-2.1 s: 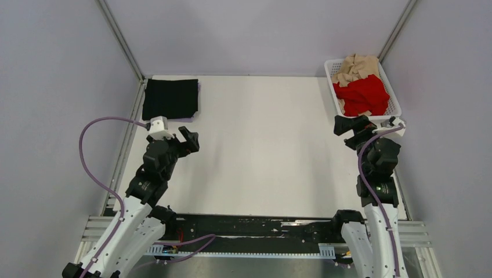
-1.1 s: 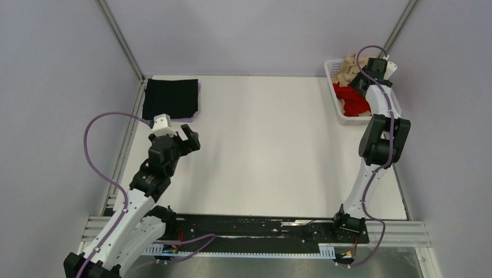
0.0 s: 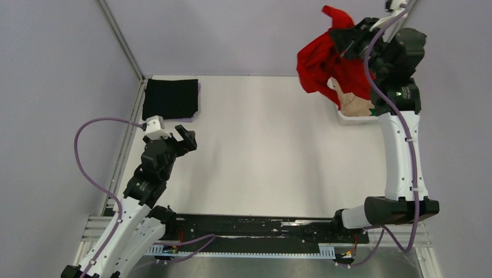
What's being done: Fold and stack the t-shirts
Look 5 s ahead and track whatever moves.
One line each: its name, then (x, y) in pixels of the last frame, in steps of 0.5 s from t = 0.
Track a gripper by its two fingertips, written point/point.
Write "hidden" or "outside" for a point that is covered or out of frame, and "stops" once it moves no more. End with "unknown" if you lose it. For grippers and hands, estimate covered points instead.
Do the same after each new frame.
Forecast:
red t-shirt: (335, 63) (238, 114) (260, 151) (260, 151) (260, 151) (262, 151) (260, 151) (258, 152) (258, 134) (260, 132) (262, 159)
robot's left gripper: (172, 137)/(193, 131) (165, 145)/(185, 136) (176, 146)/(196, 138) (208, 156)/(225, 151) (223, 149)/(235, 145) (233, 144)/(233, 144) (226, 142)/(226, 142) (222, 143)/(222, 143) (206, 104)/(206, 104) (168, 109)/(168, 109) (179, 95)/(179, 95)
robot's right gripper: (333, 31)/(334, 31) (277, 94)/(278, 94) (303, 124)/(323, 132) (288, 122)/(309, 125) (282, 127)/(302, 127) (284, 126)/(303, 126) (296, 125)/(312, 128) (303, 128)/(303, 128) (313, 95)/(314, 96) (345, 110)/(346, 109) (326, 78)/(327, 78)

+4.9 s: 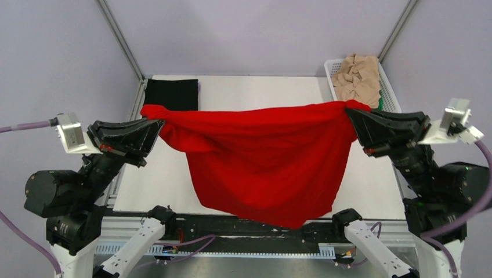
red t-shirt: (263, 159) (260, 161) (260, 163) (258, 160) (251, 153) (245, 145) (242, 142) (242, 142) (245, 138) (255, 136) (251, 141)
robot's left gripper: (166, 112)/(166, 112) (201, 109)/(209, 107) (201, 113)/(221, 110) (218, 137)/(237, 136) (226, 145)/(243, 143) (243, 110)/(259, 106) (235, 115)/(251, 111) (224, 150)/(241, 148) (226, 160)/(243, 154) (229, 132)/(246, 125) (205, 150)/(225, 145)
robot's right gripper: (347, 102)/(347, 101) (304, 97)/(305, 97) (296, 101)/(317, 108) (286, 142)/(304, 149) (283, 166)/(301, 175) (251, 172)/(269, 174) (243, 165)/(260, 164) (280, 129)/(299, 136) (273, 119)/(290, 126) (281, 139)/(297, 149) (289, 142)/(307, 153)

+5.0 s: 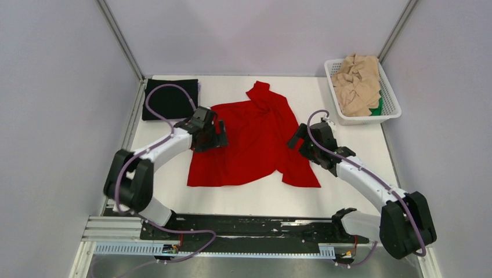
red t-shirt: (251, 141) (249, 141) (248, 141) (248, 140) (249, 140) (249, 140) (249, 140) (248, 137) (248, 117) (263, 125) (271, 158)
robot's left gripper: (207, 149)/(226, 144) (182, 186)/(201, 176) (185, 188)/(196, 181) (190, 183)/(195, 180) (194, 176)/(194, 176) (194, 170)/(194, 170) (193, 171)/(193, 171) (190, 170)/(190, 170) (176, 124)/(176, 124) (129, 83)/(129, 83) (123, 86)/(123, 86)
robot's right gripper: (288, 143)/(306, 154) (296, 145)/(314, 156) (296, 147)/(315, 158) (296, 148)/(315, 159) (297, 149)/(316, 160) (306, 166)/(323, 177) (310, 179)/(321, 186) (309, 175)/(310, 175) (326, 114)/(327, 114) (390, 68)/(390, 69) (452, 82)/(453, 82)

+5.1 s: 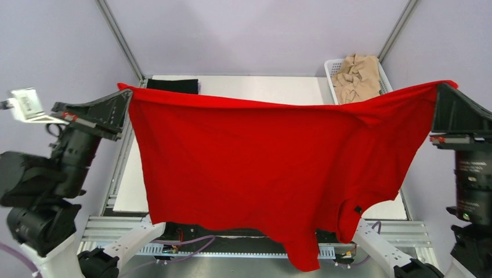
red t-shirt: (271, 163) (258, 165) (258, 154) (258, 149) stops
robot's left gripper: (131, 85)/(131, 85) (183, 103)/(183, 103) (191, 102)/(191, 102) (190, 96)/(207, 91) (200, 96)/(219, 91) (209, 133)/(227, 129) (209, 141)/(227, 137) (209, 143)/(227, 139) (206, 137)/(225, 133) stops
robot's right gripper: (438, 79)/(438, 79) (349, 94)/(350, 94) (327, 98)/(327, 99) (310, 85)/(326, 92) (293, 91)/(310, 99) (282, 97)/(295, 107) (274, 91)/(287, 101) (270, 75)/(283, 83) (274, 82)/(289, 89) (260, 88)/(275, 94) (264, 89)/(280, 93)

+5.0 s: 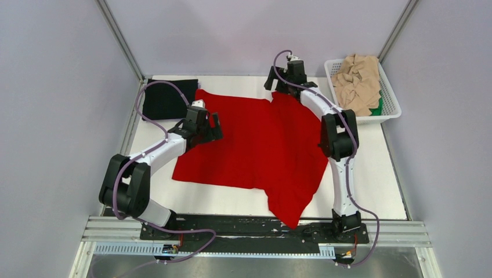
red t-shirt: (258, 148) (258, 148) (258, 147) (261, 140) stops
robot's left gripper: (202, 138)/(221, 134) (200, 143)/(219, 138) (200, 155)/(218, 148) (202, 148)/(220, 140) (190, 150)/(209, 141) (172, 182)/(189, 169) (178, 179)/(190, 170) (181, 171)/(189, 165) (187, 165)/(187, 165) (185, 168)/(185, 168) (181, 175)/(181, 175)
robot's right gripper: (267, 85)/(284, 89) (285, 120)/(304, 127) (289, 140)/(308, 149) (297, 125)/(315, 134) (305, 130)/(325, 140) (308, 138)/(327, 150) (307, 139)/(326, 150) (308, 139)/(327, 150) (309, 139)/(328, 150) (308, 140)/(328, 151) (295, 172)/(315, 179)

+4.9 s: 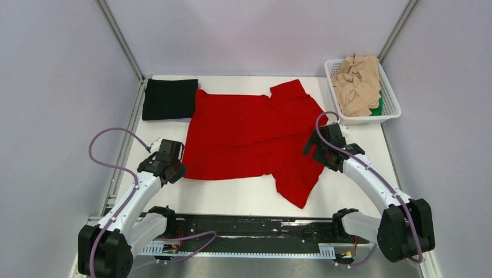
robot's left gripper: (181, 174)/(181, 174) (181, 174)/(181, 174) (181, 175)/(181, 175) (181, 177)/(181, 177) (184, 187)/(184, 187) (187, 180)/(187, 180) (186, 163)/(186, 163) (183, 154)/(183, 154) (184, 146)/(184, 146) (177, 140)/(191, 125) (199, 148)/(214, 137)
robot's right gripper: (304, 153)/(324, 163) (291, 196)/(307, 199) (293, 200)/(304, 201) (299, 205)/(300, 205) (305, 223)/(305, 224) (301, 196)/(301, 197) (308, 161)/(308, 162) (310, 142)/(311, 143) (307, 131)/(307, 131) (301, 112)/(319, 121) (283, 139)/(300, 147)

